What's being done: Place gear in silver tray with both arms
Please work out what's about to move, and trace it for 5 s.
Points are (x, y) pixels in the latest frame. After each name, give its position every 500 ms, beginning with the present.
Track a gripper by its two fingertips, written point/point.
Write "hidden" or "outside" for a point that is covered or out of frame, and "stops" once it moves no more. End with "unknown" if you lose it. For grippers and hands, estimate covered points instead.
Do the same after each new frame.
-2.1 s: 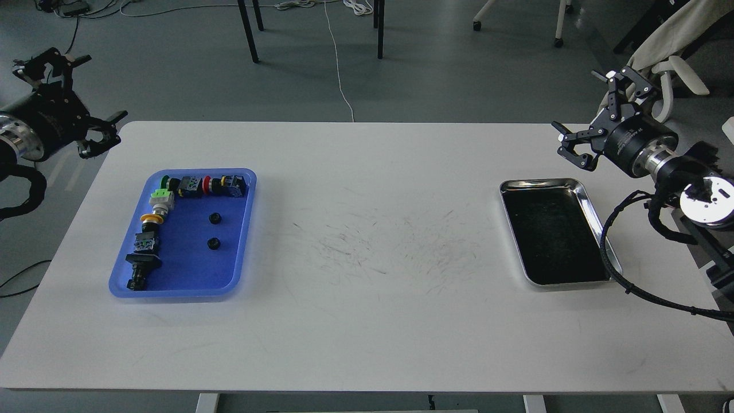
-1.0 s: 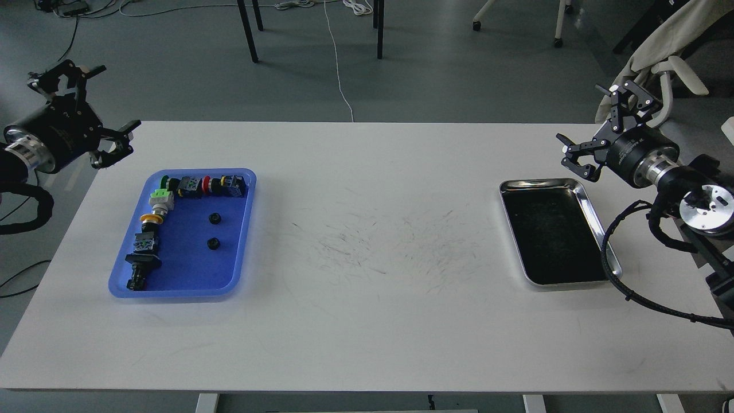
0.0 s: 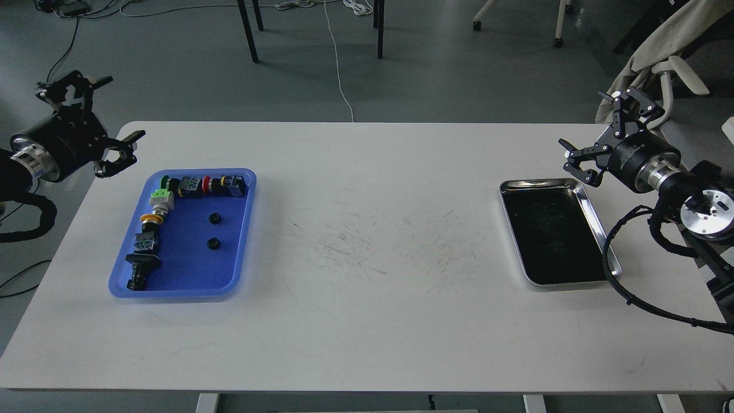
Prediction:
robot's left gripper: (110, 82)/(142, 130) (111, 83)/(142, 131) (111, 82)/(142, 130) (112, 81)/(143, 130) (112, 78)/(144, 126) (126, 82)/(150, 134) (163, 99)/(152, 143) (176, 126)/(153, 163) (199, 126)/(170, 151) (208, 63)/(178, 93) (213, 114)/(171, 118)

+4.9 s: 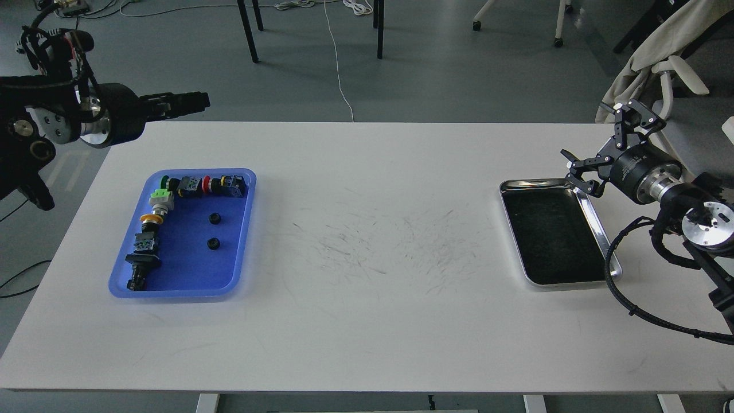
robot's left gripper: (208, 99)/(166, 105) (244, 169)/(204, 159) (232, 189)/(194, 177) (230, 202)/(193, 192) (242, 211)/(207, 203) (238, 210)/(206, 202) (239, 217)/(209, 207) (245, 219)/(218, 209) (240, 218)/(222, 211) (230, 217)/(220, 213) (210, 218)/(203, 216)
robot's right gripper: (605, 106)/(569, 149) (609, 105)/(572, 148) (616, 102)/(579, 145) (626, 95)/(588, 140) (626, 94)/(588, 139) (634, 89)/(596, 135) (635, 89)/(597, 135) (634, 91)/(596, 137) (635, 91)/(597, 137) (632, 91)/(594, 137) (628, 93)/(590, 139)

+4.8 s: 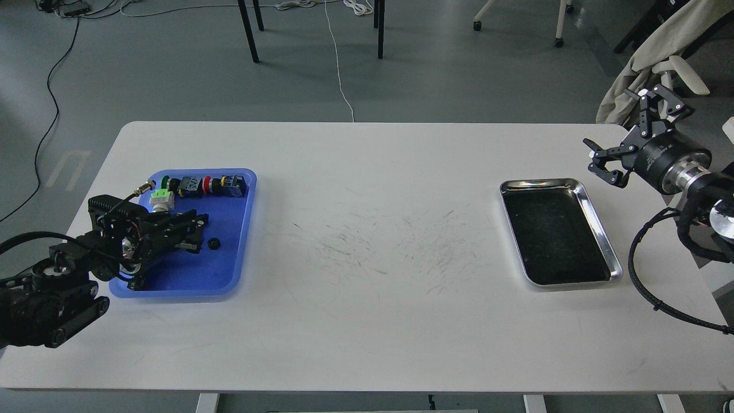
robot's left gripper: (208, 217)/(201, 214) (212, 218)/(207, 216) (241, 194)/(240, 193) (344, 193)/(343, 192) (458, 227)/(457, 226) (436, 226)/(434, 226) (429, 236)/(427, 236) (441, 259)/(439, 258) (451, 276)/(448, 274) (454, 277)/(447, 274) (453, 274)/(441, 268)
robot's right gripper: (630, 93)/(592, 138) (630, 93)/(592, 139) (626, 95)/(589, 140) (629, 95)/(591, 141) (631, 95)/(594, 141) (631, 94)/(595, 141) (630, 94)/(595, 140) (661, 67)/(617, 114) (665, 65)/(620, 112) stops

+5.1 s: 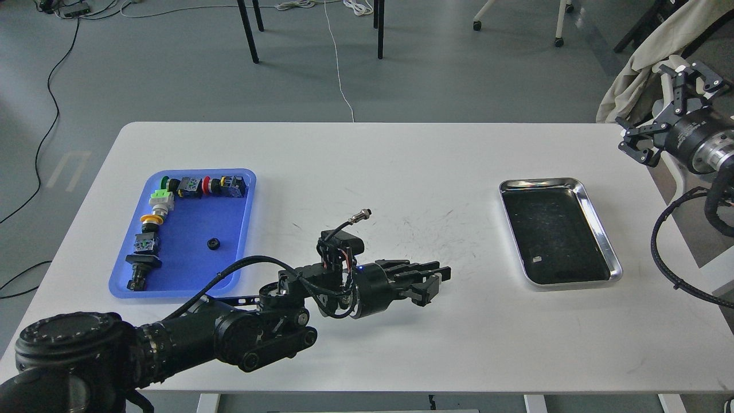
robot's left gripper: (453, 273)/(440, 267) (453, 270)/(437, 263) (459, 215)/(438, 211) (465, 140)/(437, 144) (325, 31)/(304, 54) (193, 5)/(187, 45) (117, 21)/(133, 69) (73, 25)/(94, 74) (57, 25)/(79, 75) (43, 33)/(69, 83) (37, 34)/(63, 84)
robot's right gripper: (668, 69)/(626, 117) (672, 77)/(631, 125) (643, 118)/(618, 166) (638, 106)/(626, 157) (607, 79)/(607, 129) (554, 75)/(583, 108) (477, 121)/(518, 128) (433, 173)/(470, 155) (411, 236)/(433, 203) (415, 276)/(433, 244) (415, 278)/(429, 253)

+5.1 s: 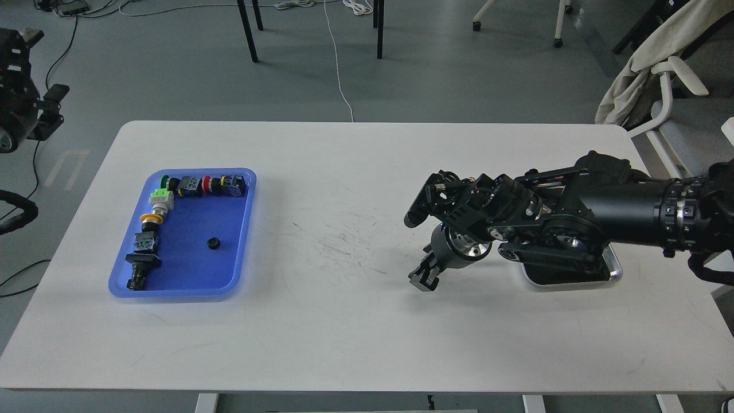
small black gear: (425, 270) (425, 270) (425, 270) (426, 270) (427, 269) (431, 262) (458, 236) (534, 200) (580, 196) (574, 211) (551, 206)
robot's left gripper: (36, 34)/(62, 84) (34, 36)/(60, 86) (36, 36)/(61, 86) (36, 39)/(61, 89) (35, 38)/(61, 88) (35, 38)/(63, 88) (48, 53)/(81, 101) (78, 61)/(110, 107) (54, 55)/(95, 101) (47, 65)/(91, 109) (45, 63)/(89, 107)
robot's right gripper: (416, 279)/(430, 254) (419, 280)/(431, 259) (421, 279)/(431, 260) (425, 280)/(434, 265) (429, 272)/(434, 264) (432, 265)/(433, 264) (457, 228)/(458, 228) (532, 201)/(532, 201) (586, 196)/(587, 196) (580, 211)/(580, 211) (558, 201)/(559, 201)

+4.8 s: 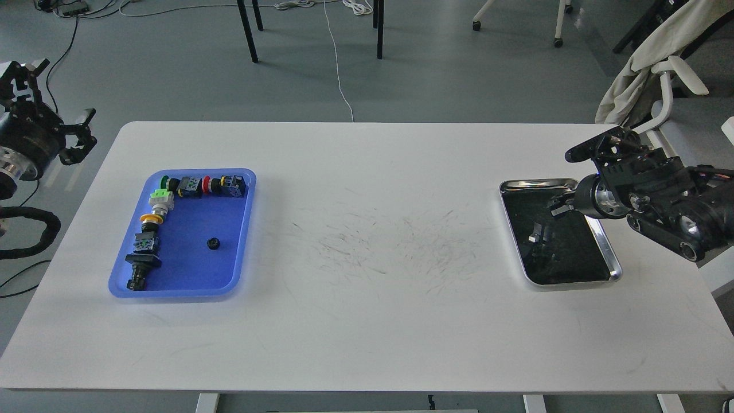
small black gear: (555, 205) (545, 206) stops
robot's left gripper: (46, 65)/(90, 108) (42, 62)/(87, 106) (39, 61)/(84, 105) (30, 60)/(75, 105) (12, 53)/(59, 100) (74, 64)/(101, 115) (141, 122)/(133, 165) (193, 161)/(168, 178) (227, 199)/(194, 195) (218, 217)/(188, 206) (229, 229)/(203, 217)
robot's right gripper: (561, 203)/(562, 203) (551, 205)/(552, 204) (539, 210)/(560, 200) (523, 189)/(555, 178) (524, 106)/(555, 118) (571, 53)/(582, 88) (602, 55)/(596, 99) (617, 56)/(606, 100) (628, 50)/(614, 95) stops

